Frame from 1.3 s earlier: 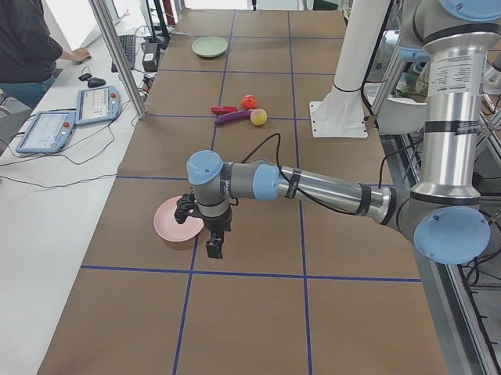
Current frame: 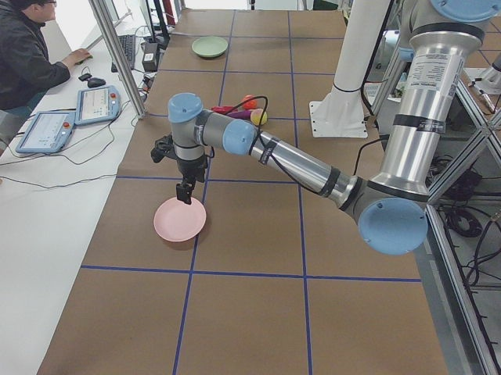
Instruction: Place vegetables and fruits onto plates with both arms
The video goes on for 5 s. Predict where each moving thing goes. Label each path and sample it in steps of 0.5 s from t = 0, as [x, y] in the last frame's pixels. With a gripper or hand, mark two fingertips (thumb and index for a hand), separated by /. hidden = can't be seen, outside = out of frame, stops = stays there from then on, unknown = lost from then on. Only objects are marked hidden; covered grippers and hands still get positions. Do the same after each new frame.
purple eggplant: [234, 117] [234, 117] [234, 117] [234, 117] [234, 117] [234, 117] [229, 115] [213, 108] [191, 113] [172, 134] [158, 162]
person's left hand: outside outside outside outside outside outside outside [43, 17]/[39, 23] [38, 24]/[36, 31] [34, 29]/[34, 36] [34, 30]/[34, 37]
person's right hand: [85, 52]/[92, 55] outside outside outside outside outside outside [3, 23]/[5, 41] outside outside [10, 49]/[15, 56]
robot's left gripper: [188, 200]/[201, 181] [199, 155]/[205, 138] [217, 125]/[216, 111] [220, 119]/[216, 107] [225, 122]/[220, 111] [227, 124]/[223, 115] [225, 124]/[222, 119] [208, 116]/[205, 112] [178, 120]/[175, 115] [153, 146]/[150, 141] [139, 173]/[139, 167]
robot's right gripper: [253, 12]/[251, 7] [253, 13]/[251, 7] [252, 12]/[250, 7] [250, 12]/[248, 7] [250, 13]/[248, 8] [250, 13]/[248, 8] [250, 13]/[248, 8] [250, 12]/[248, 7] [243, 12]/[241, 7] [228, 29]/[228, 24] [224, 56]/[226, 49]

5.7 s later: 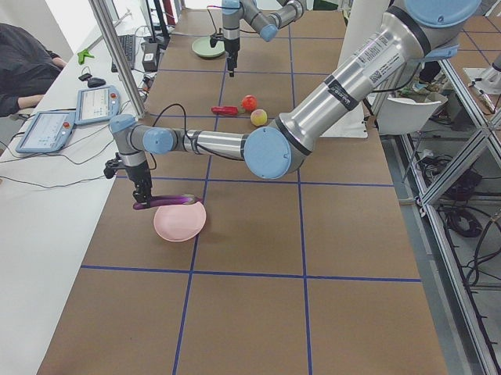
purple eggplant: [166, 202] [185, 211] [188, 210] stops
round red fruit: [249, 102] [249, 102] [249, 102] [249, 102] [247, 97] [243, 89] [239, 81] [226, 62] [210, 41] [201, 28] [200, 29]
person's left hand: [64, 63]/[67, 66] [63, 63]/[67, 66] [63, 63]/[67, 66] [63, 63]/[67, 66] [69, 62]/[72, 67] [78, 62]/[81, 69] [87, 61]/[89, 70] [85, 61]/[88, 69] [81, 63]/[90, 67] stops
robot's left gripper: [148, 208]/[151, 202] [169, 218]/[171, 212] [161, 225]/[168, 212] [142, 217]/[152, 202] [138, 215]/[149, 200] [138, 210]/[148, 194] [149, 178]/[157, 163] [186, 129]/[189, 115] [212, 106]/[213, 92] [220, 112]/[222, 99] [224, 115]/[227, 102]
robot's right gripper: [232, 78]/[234, 70] [236, 83]/[239, 75] [237, 89]/[240, 80] [240, 102]/[243, 92] [244, 107]/[245, 97] [247, 109]/[248, 100] [239, 91]/[241, 83] [222, 68]/[225, 61] [206, 41]/[207, 33] [198, 33]/[198, 26] [197, 34]/[197, 26]

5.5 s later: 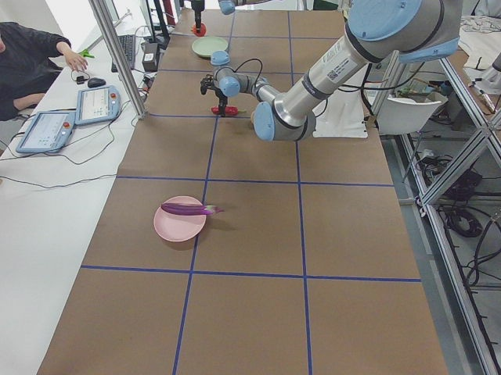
red chili pepper: [225, 110] [223, 108] [217, 105] [201, 100] [185, 95] [165, 106] [143, 126] [155, 155] [168, 184] [177, 209] [177, 223]
round red fruit: [199, 30] [199, 29] [201, 31] [206, 37] [210, 43] [212, 46] stops
person's left hand: [78, 66]/[86, 67] [74, 64]/[82, 64] [71, 63]/[80, 63] [73, 64]/[82, 64] [75, 64]/[84, 65] [64, 62]/[72, 64] [46, 59]/[53, 63] [52, 60]/[58, 64] [58, 62]/[63, 66] [63, 63]/[67, 66] [63, 63]/[67, 66]
robot's left gripper: [223, 117]/[226, 105] [225, 114]/[226, 107] [218, 105]/[219, 101] [202, 97]/[202, 93] [186, 96]/[187, 92] [163, 97]/[165, 92] [142, 128]/[145, 123] [149, 187]/[152, 181] [170, 207]/[172, 201] [177, 216]/[179, 211] [175, 226]/[178, 220]
robot's right gripper: [198, 35]/[198, 27] [199, 34]/[198, 26] [201, 35]/[200, 27] [208, 43]/[207, 35] [213, 51]/[211, 42] [210, 46]/[208, 38] [212, 43]/[212, 36] [224, 54]/[227, 48] [236, 65]/[240, 58] [246, 70]/[250, 62] [255, 80]/[258, 72]

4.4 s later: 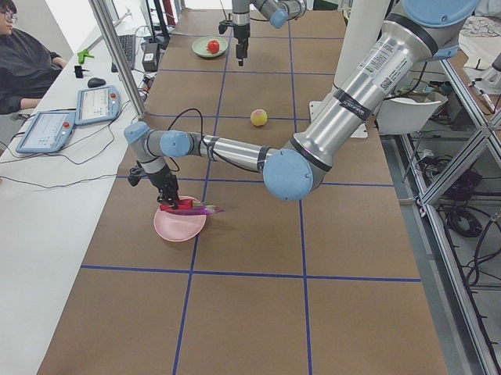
red chili pepper: [177, 205] [177, 221] [178, 227] stops
yellow peach: [258, 117] [258, 117] [258, 117] [258, 117] [258, 117] [258, 117] [258, 117] [258, 117] [252, 106] [243, 88] [229, 59]
robot's left gripper: [177, 212]/[179, 207] [176, 225]/[178, 219] [169, 229]/[176, 213] [161, 228]/[169, 211] [160, 228]/[167, 211] [160, 228]/[167, 211] [157, 226]/[164, 209] [149, 206]/[157, 189] [164, 203]/[174, 185] [172, 218]/[186, 197] [184, 244]/[203, 221]
robot's right gripper: [244, 68]/[247, 61] [252, 77]/[256, 68] [262, 91]/[263, 81] [262, 106]/[262, 96] [258, 116]/[259, 104] [257, 120]/[258, 109] [259, 123]/[259, 111] [259, 124]/[260, 112] [256, 121]/[257, 112] [243, 93]/[244, 86] [228, 62]/[228, 55]

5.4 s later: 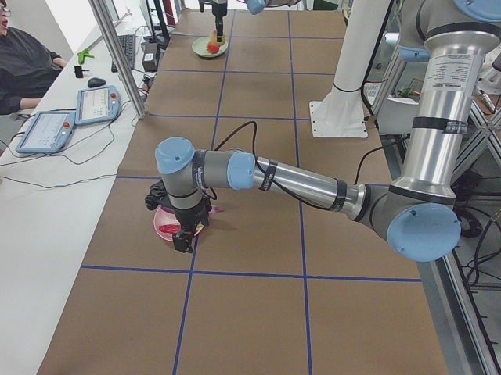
yellow peach: [218, 38] [213, 36] [209, 34] [204, 32] [206, 36] [208, 40] stops
robot's left gripper: [190, 251]/[205, 227] [195, 258]/[209, 233] [194, 258]/[208, 233] [193, 258]/[207, 233] [193, 258]/[207, 233] [193, 258]/[206, 233] [192, 257]/[206, 233] [193, 260]/[207, 235] [194, 266]/[207, 241] [197, 268]/[209, 242] [199, 271]/[211, 245]
robot's right gripper: [219, 43]/[217, 36] [210, 28]/[207, 21] [204, 35]/[201, 27] [207, 38]/[204, 30] [209, 40]/[206, 32] [209, 39]/[206, 31] [209, 29]/[206, 22] [225, 18]/[223, 12] [246, 16]/[245, 10] [248, 9]/[248, 3] [248, 5]/outside

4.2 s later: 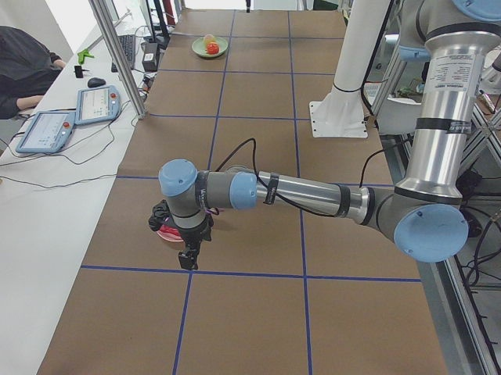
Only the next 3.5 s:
robot's left gripper: [195, 267]/[208, 242] [198, 269]/[210, 243] [200, 272]/[212, 245] [209, 274]/[221, 247] stops
robot's right gripper: [248, 15]/[247, 9] [248, 6]/[249, 0] [249, 5]/outside [249, 5]/outside stops

